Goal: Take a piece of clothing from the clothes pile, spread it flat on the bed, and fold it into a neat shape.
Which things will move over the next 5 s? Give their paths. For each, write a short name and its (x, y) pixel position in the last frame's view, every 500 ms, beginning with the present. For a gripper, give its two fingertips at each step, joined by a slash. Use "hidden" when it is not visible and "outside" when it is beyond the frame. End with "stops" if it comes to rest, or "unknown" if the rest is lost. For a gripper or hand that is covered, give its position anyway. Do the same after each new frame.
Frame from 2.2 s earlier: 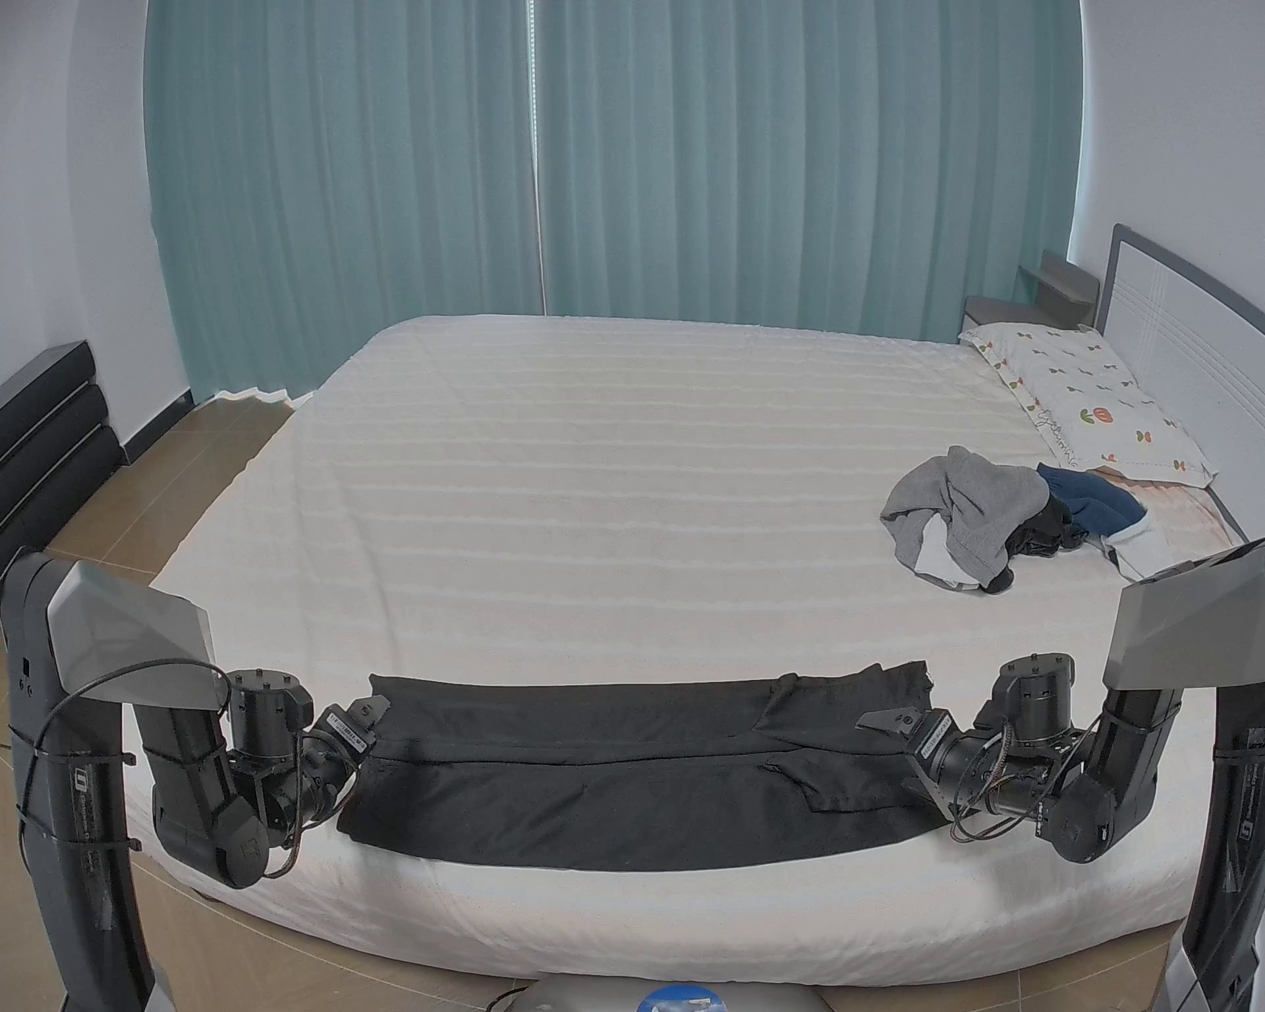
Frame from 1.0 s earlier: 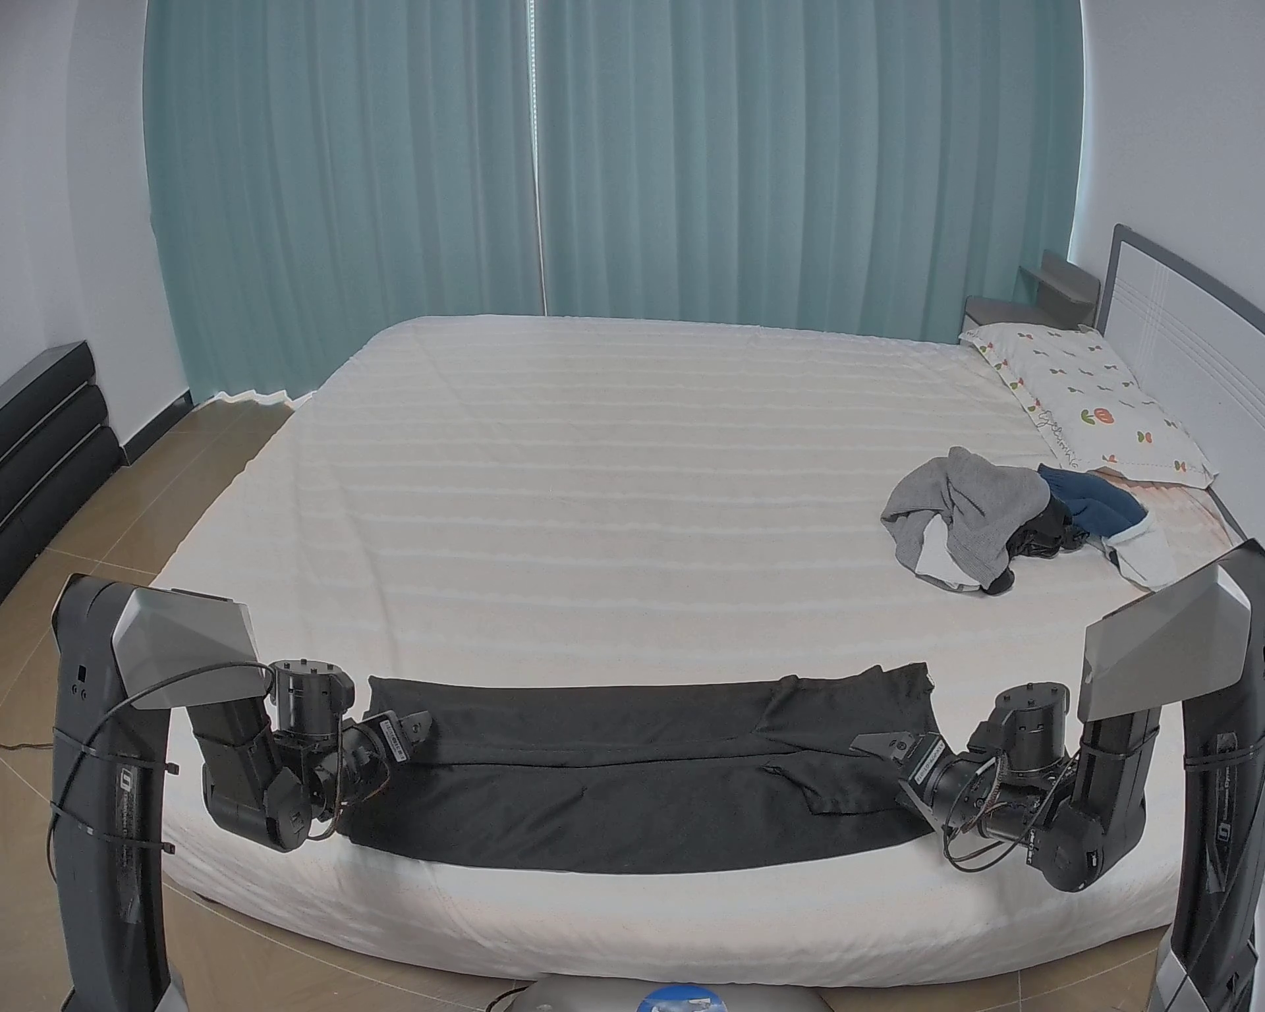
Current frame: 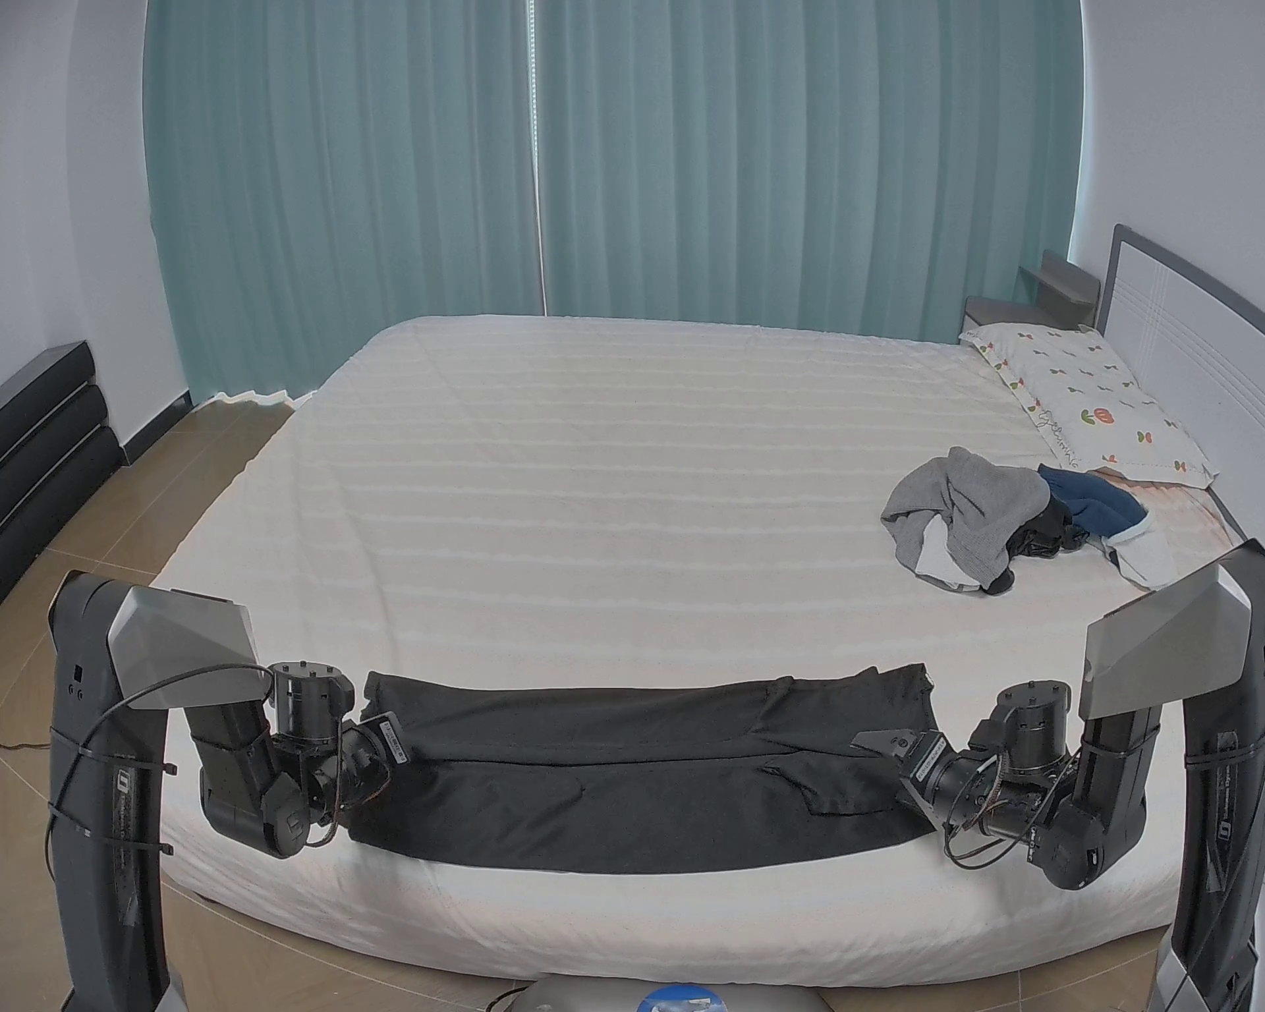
black garment: (654, 773) (654, 769) (654, 757) (654, 745) (621, 745) (592, 748) (563, 753) (564, 759) (586, 760) (607, 761) (647, 762)
robot's left gripper: (384, 732)/(390, 730) (383, 724)/(389, 722) (388, 709)/(393, 706) (405, 688)/(410, 685) (444, 674)/(450, 671) (566, 647)/(573, 643) (638, 660)/(652, 653) (588, 694)/(674, 647) (507, 718)/(582, 656) (416, 739)/(463, 663) (390, 744)/(431, 669)
robot's right gripper: (862, 731)/(902, 785) (912, 683)/(943, 744) (957, 648)/(981, 712) (962, 650)/(985, 714) (961, 654)/(984, 718) (960, 655)/(983, 719) (957, 657)/(981, 720) (957, 657)/(981, 720) (955, 661)/(980, 724) (948, 664)/(974, 726) (859, 656)/(898, 713)

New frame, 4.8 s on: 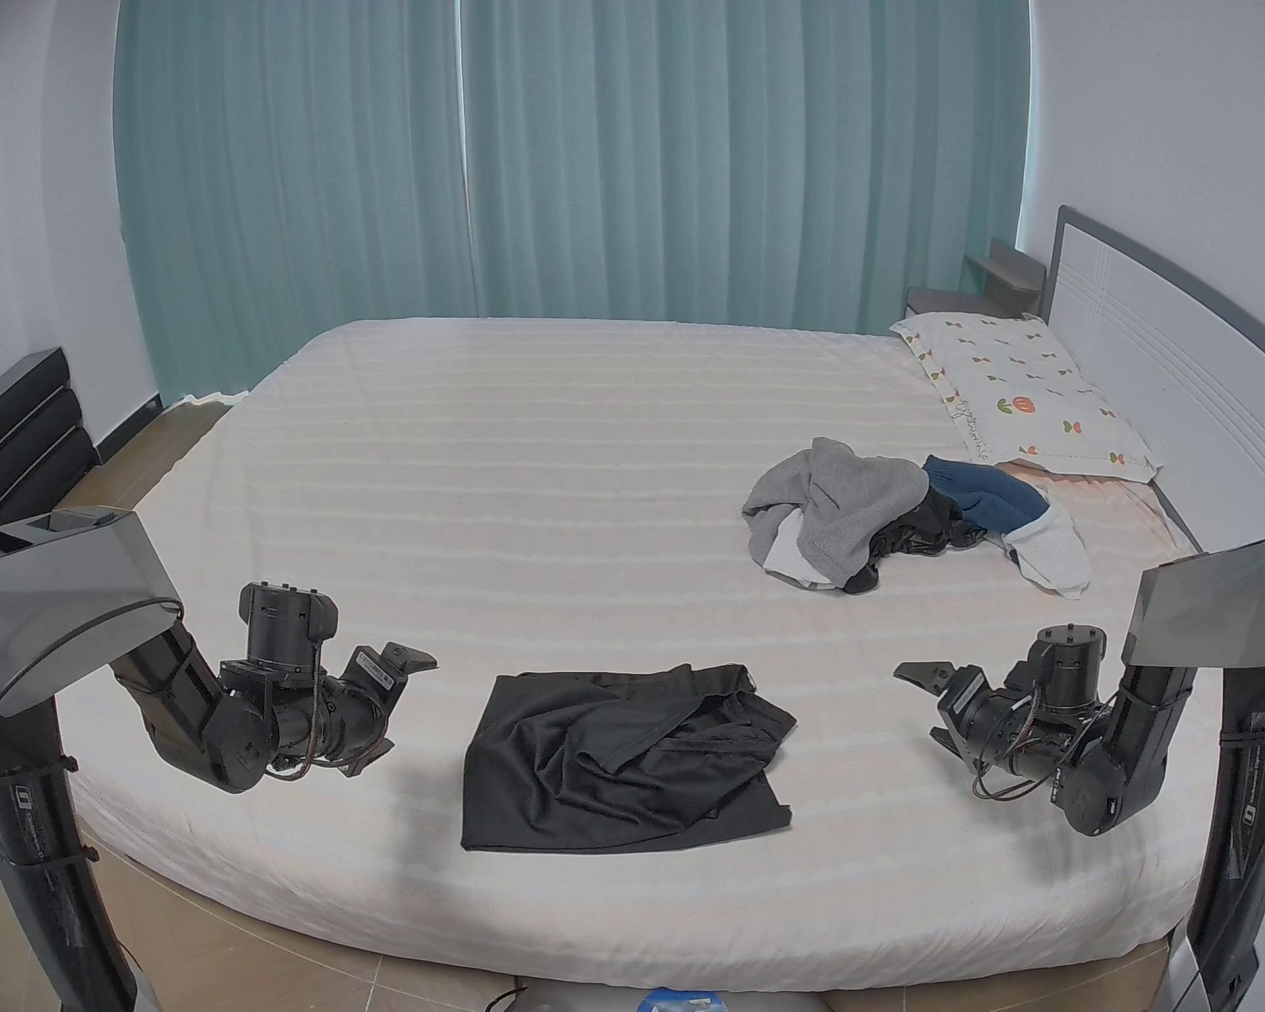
black garment: (621, 761) (687, 764) (753, 767) (793, 769) stops
robot's right gripper: (902, 663)/(936, 722) (778, 652)/(828, 705) (753, 700)/(814, 741) (757, 725)/(820, 762) (755, 725)/(820, 759) (799, 730)/(804, 732) (871, 696)/(875, 698) (921, 692)/(925, 693) (953, 703)/(957, 703) (929, 707)/(992, 718) (898, 687)/(953, 720)

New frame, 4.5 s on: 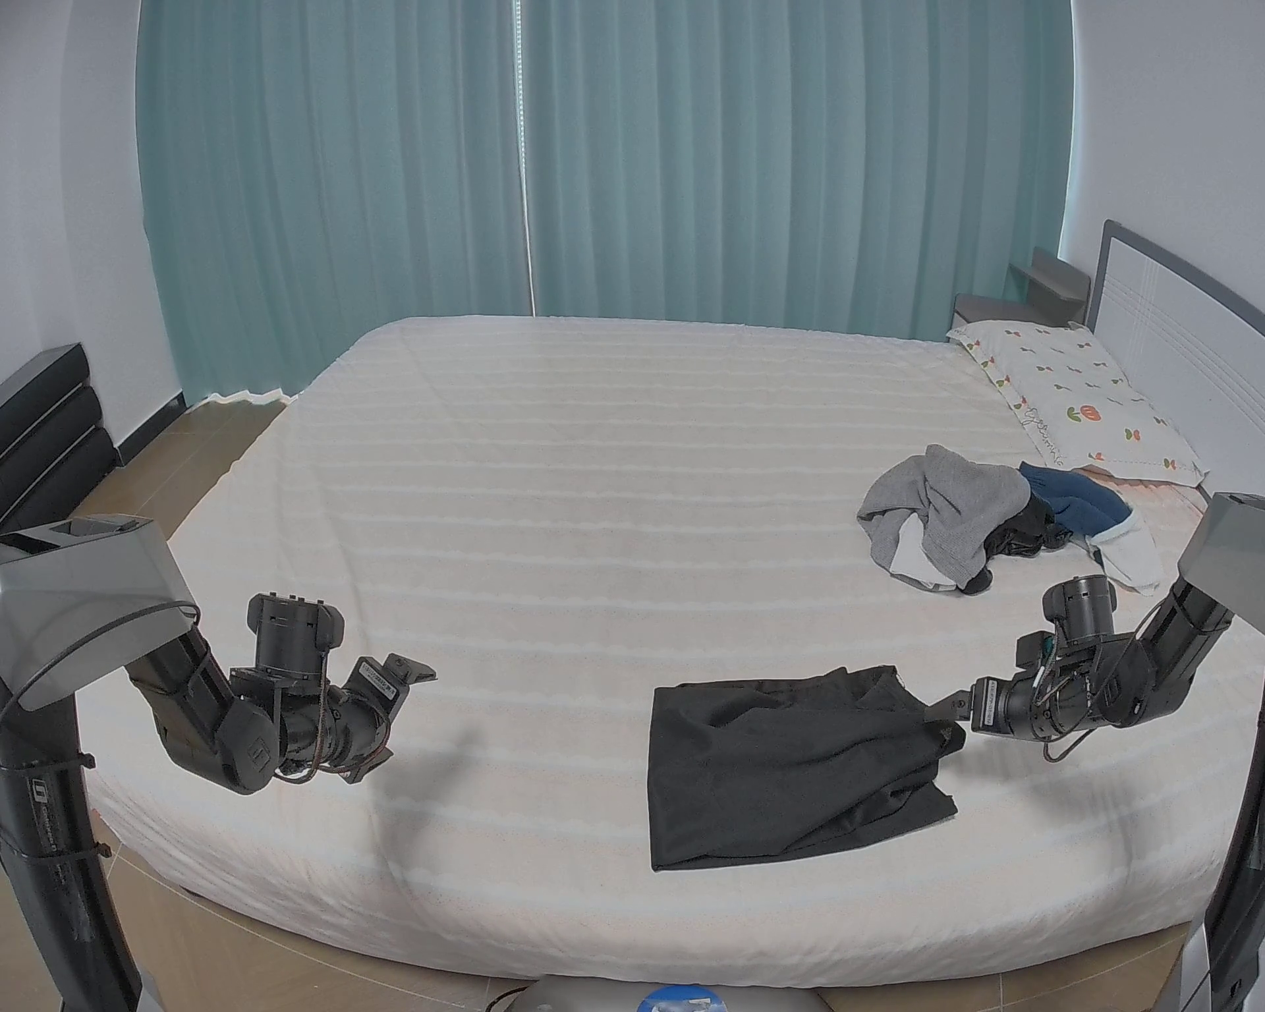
robot's right gripper: (929, 707)/(992, 718) (898, 687)/(953, 720) (904, 699)/(907, 702) (916, 642)/(918, 645) (891, 638)/(935, 678) (911, 707)/(960, 724) (903, 738)/(941, 748) (941, 746)/(944, 747) (980, 737)/(983, 737) (962, 733)/(1009, 739) (907, 659)/(955, 688)

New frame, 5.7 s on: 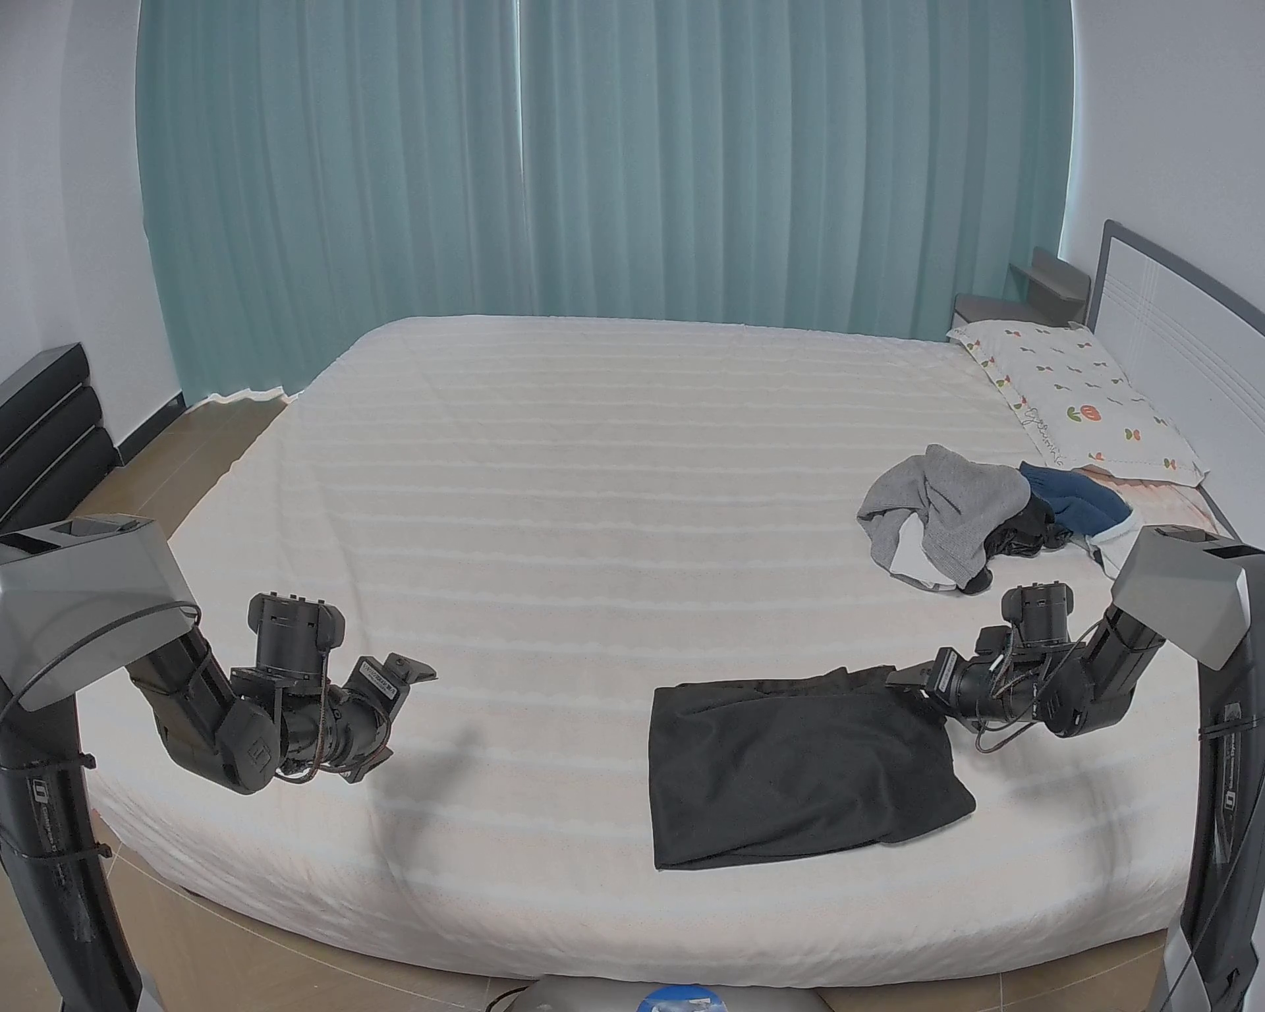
black garment: (803, 769) (804, 767) (806, 767) (799, 766) (749, 769) (701, 772) (692, 774) (692, 776) stops
robot's left gripper: (390, 750)/(432, 676) (390, 750)/(432, 676) (390, 750)/(432, 676) (391, 746)/(432, 672) (406, 763)/(452, 689) (432, 778)/(482, 706) (437, 755)/(489, 684) (458, 715)/(511, 648) (500, 714)/(572, 673) (539, 720)/(586, 696) (544, 699)/(548, 697)
robot's right gripper: (892, 671)/(921, 694) (920, 673)/(922, 676) (921, 664)/(938, 681) (915, 658)/(957, 702) (913, 662)/(956, 705) (888, 701)/(938, 741) (865, 724)/(917, 759) (848, 739)/(903, 769) (822, 761)/(881, 783) (813, 779)/(875, 797) (816, 798)/(879, 807)

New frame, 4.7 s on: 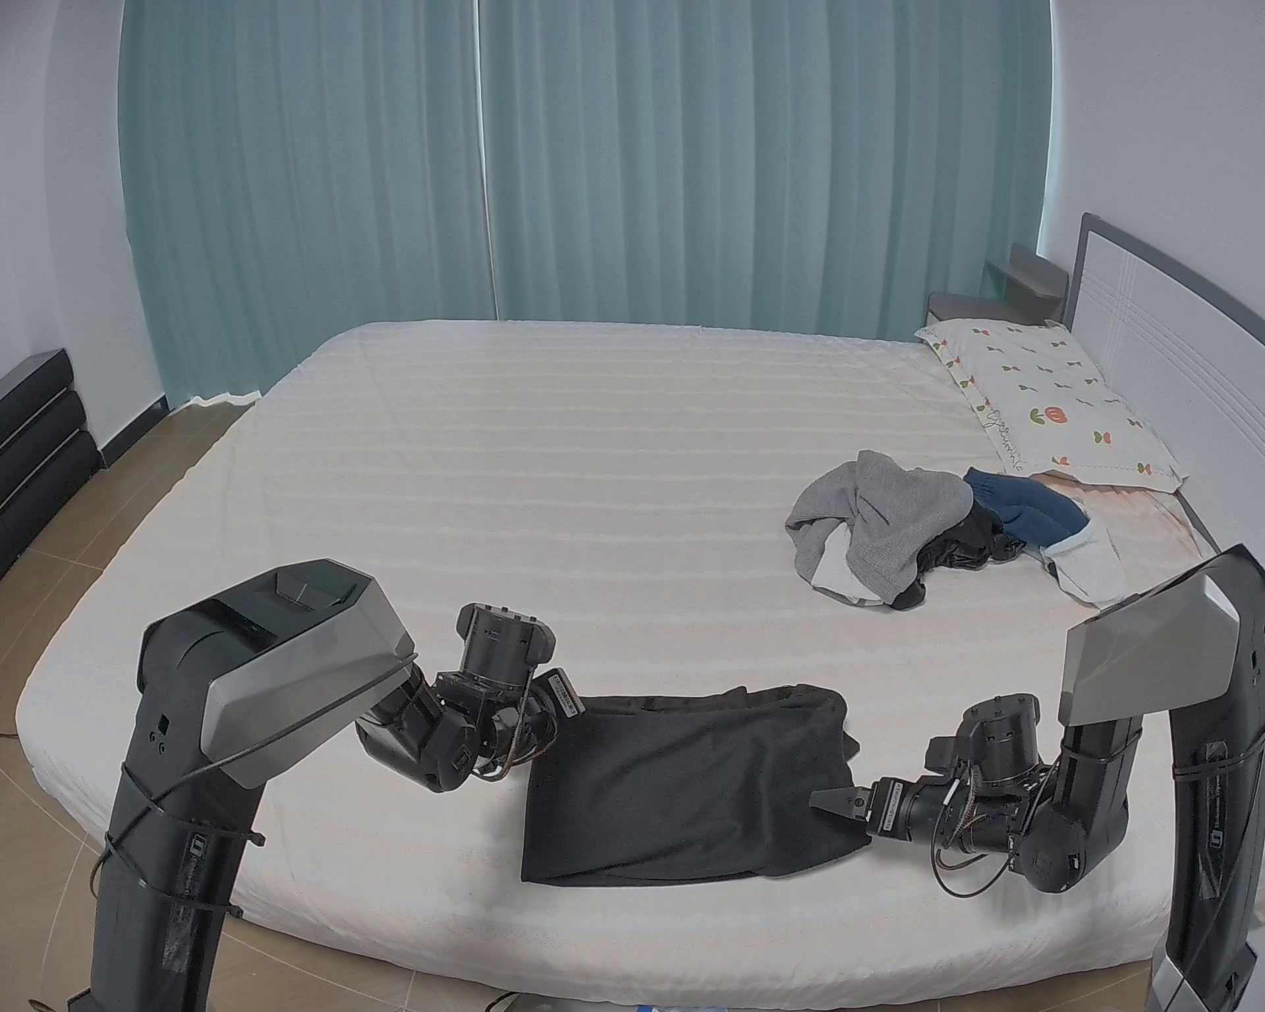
robot's left gripper: (551, 706)/(556, 703) (540, 701)/(544, 699) (537, 705)/(541, 703) (504, 724)/(575, 687) (503, 724)/(575, 686) (503, 724)/(575, 686) (503, 723)/(575, 685) (508, 719)/(575, 683) (539, 699)/(543, 697) stops
robot's right gripper: (816, 787)/(878, 803) (824, 811)/(866, 814) (856, 832)/(859, 832) (828, 785)/(891, 788) (810, 680)/(868, 705) (790, 674)/(839, 704) (820, 694)/(823, 696) (826, 694)/(829, 696) (831, 692)/(834, 694) (832, 691)/(839, 695) (800, 654)/(849, 695)

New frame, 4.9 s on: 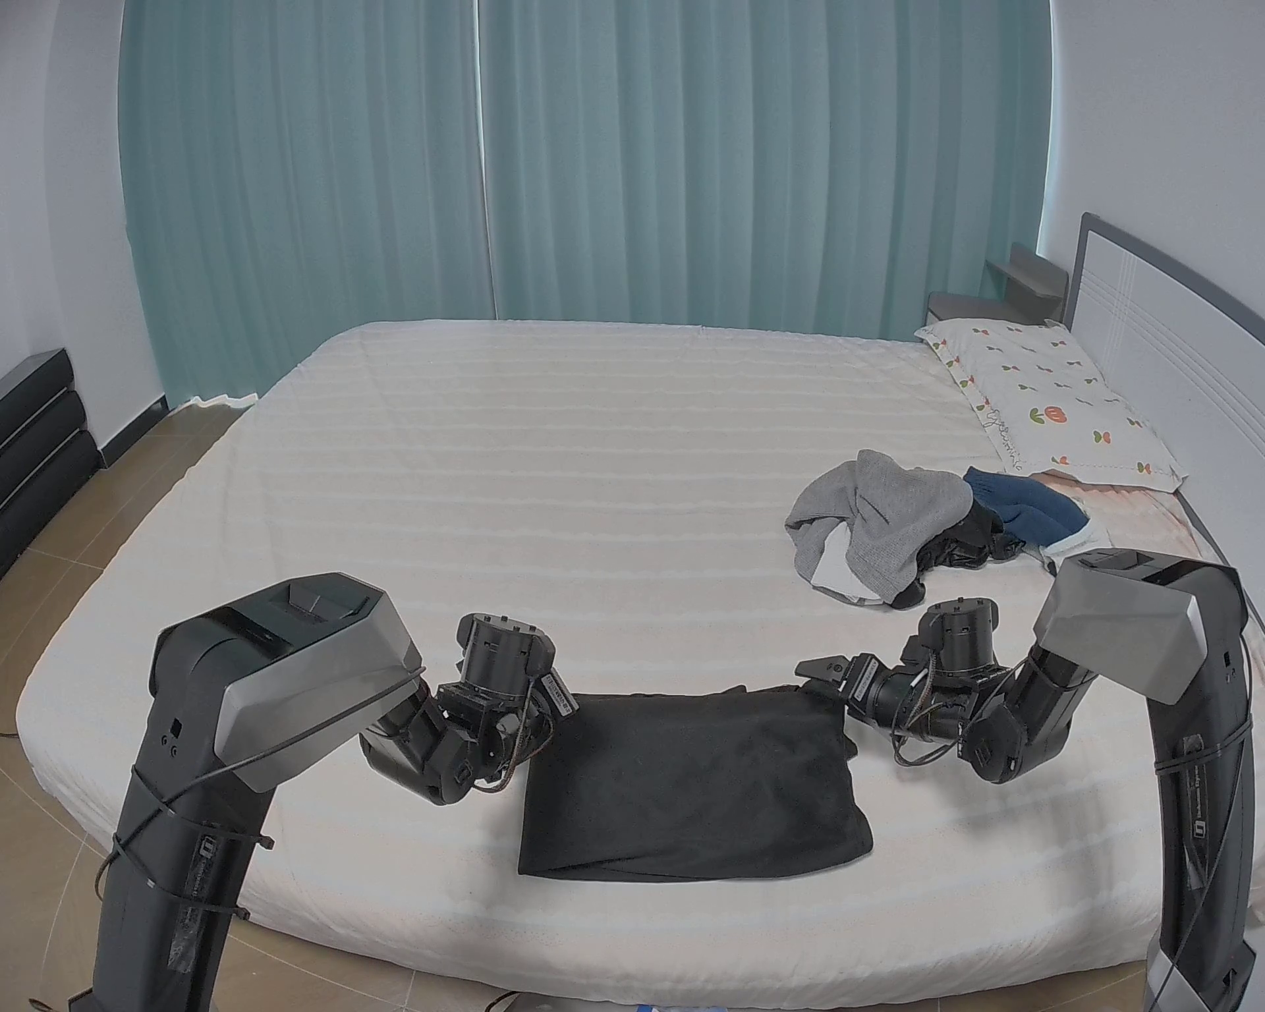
robot's left gripper: (539, 700)/(543, 698) (539, 700)/(543, 698) (539, 700)/(543, 698) (539, 700)/(543, 698) (539, 700)/(543, 698) (539, 701)/(542, 699) (538, 701)/(542, 699) (538, 701)/(541, 698) (537, 701)/(541, 699) (504, 717)/(575, 677) (500, 718)/(564, 669)
robot's right gripper: (802, 659)/(852, 701) (820, 674)/(824, 677) (836, 681)/(839, 683) (849, 684)/(851, 686) (836, 674)/(876, 706) (848, 767)/(909, 786) (825, 831)/(886, 829) (866, 849)/(870, 849) (871, 848)/(875, 848) (836, 799)/(902, 800) (810, 670)/(868, 700)

